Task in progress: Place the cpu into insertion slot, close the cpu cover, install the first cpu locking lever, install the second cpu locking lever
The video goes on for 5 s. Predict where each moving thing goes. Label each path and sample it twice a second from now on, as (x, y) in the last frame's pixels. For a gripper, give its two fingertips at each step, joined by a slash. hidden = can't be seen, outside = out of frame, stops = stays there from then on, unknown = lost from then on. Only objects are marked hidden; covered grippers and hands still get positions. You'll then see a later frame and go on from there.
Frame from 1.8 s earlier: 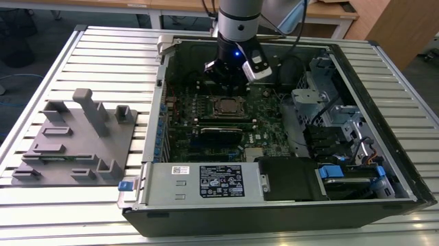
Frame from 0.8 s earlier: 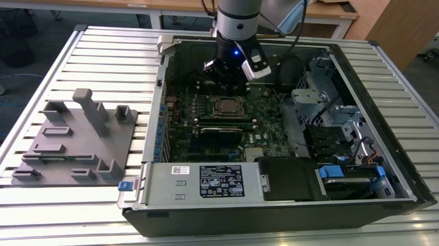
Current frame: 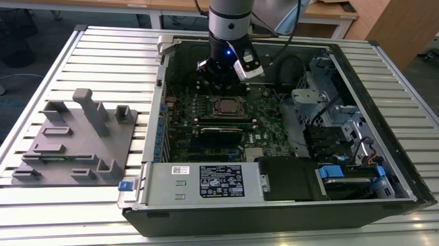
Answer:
gripper: (224, 95)/(224, 95) (224, 94)/(224, 94) (224, 93)/(224, 93) (223, 93)/(223, 93) (218, 93)/(218, 93) (215, 92)/(215, 92) (214, 92)/(214, 92) (212, 93)/(212, 93) stops

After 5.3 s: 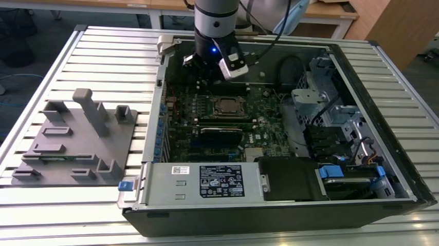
gripper: (211, 90)/(211, 90) (211, 90)/(211, 90) (211, 90)/(211, 90) (211, 89)/(211, 89) (211, 88)/(210, 88) (209, 88)/(209, 88) (207, 88)/(207, 88) (205, 88)/(205, 88) (203, 88)/(203, 88) stops

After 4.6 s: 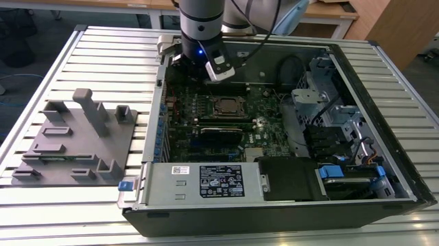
metal cpu locking lever: (209, 87) (209, 87) (209, 87) (209, 87) (209, 87) (211, 88) (215, 88) (218, 89) (222, 89) stops
gripper: (202, 87)/(201, 87) (201, 86)/(201, 86) (201, 84)/(200, 84) (200, 82)/(200, 82) (200, 81)/(200, 81) (201, 81)/(201, 81) (204, 82)/(204, 82) (209, 82)/(209, 82) (215, 82)/(215, 82) (220, 82)/(220, 82) (221, 82)/(221, 82)

